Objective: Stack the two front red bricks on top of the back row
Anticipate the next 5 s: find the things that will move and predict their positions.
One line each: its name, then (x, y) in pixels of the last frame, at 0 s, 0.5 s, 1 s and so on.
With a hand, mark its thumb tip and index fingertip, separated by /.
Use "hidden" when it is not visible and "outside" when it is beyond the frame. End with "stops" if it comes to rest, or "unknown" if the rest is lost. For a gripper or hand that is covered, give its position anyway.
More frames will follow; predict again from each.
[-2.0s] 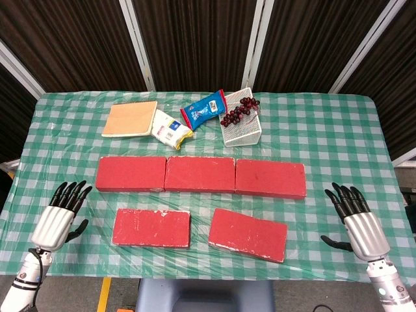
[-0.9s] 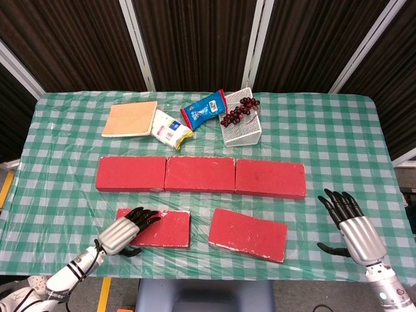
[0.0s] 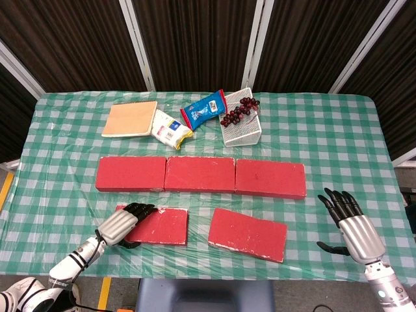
red brick: (150, 226) (151, 202) (153, 170) (164, 168) stops
left robot hand: (140, 243)/(157, 209) (140, 221)/(157, 186) (145, 189)/(160, 153) (155, 186)/(171, 152) (157, 186)/(173, 153) (157, 187)/(173, 154) (157, 187)/(172, 154) (156, 186)/(172, 153) (138, 195)/(151, 161) (104, 215)/(113, 179) (91, 225)/(96, 188)
right robot hand: (317, 243)/(318, 196) (318, 240)/(320, 194) (319, 235)/(322, 189) (320, 233)/(324, 187) (320, 232)/(324, 186) (320, 232)/(325, 186) (321, 231)/(325, 185) (320, 232)/(324, 186) (305, 241)/(307, 194) (274, 254)/(272, 207) (249, 258)/(244, 214)

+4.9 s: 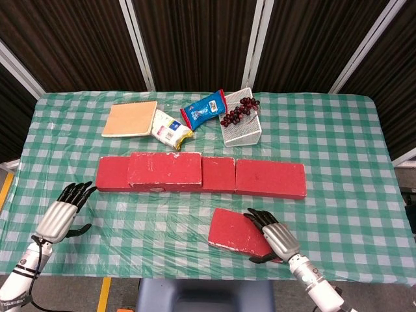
red brick: (248, 235) (248, 235) (251, 227) (251, 193) (246, 173) (252, 168) (248, 168) (246, 170) stops
left robot hand: (91, 225)/(96, 188) (90, 224)/(96, 188) (90, 225)/(96, 188) (86, 222)/(93, 186) stops
right robot hand: (250, 259)/(244, 214) (248, 254)/(244, 212) (250, 247)/(246, 205) (252, 216)/(245, 172) (253, 193)/(239, 152) (255, 187)/(243, 149) (251, 186)/(239, 149) (248, 187)/(237, 150) stops

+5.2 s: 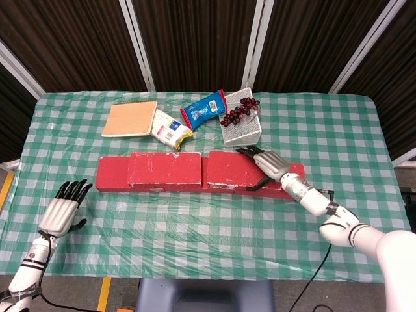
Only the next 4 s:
right robot hand: (246, 189)/(236, 150) (247, 190)/(236, 151) (248, 190)/(238, 150) (264, 184)/(255, 145) (300, 174)/(296, 148) (291, 179)/(286, 161) (283, 181)/(278, 163) (282, 182)/(276, 161) (285, 183)/(278, 157)

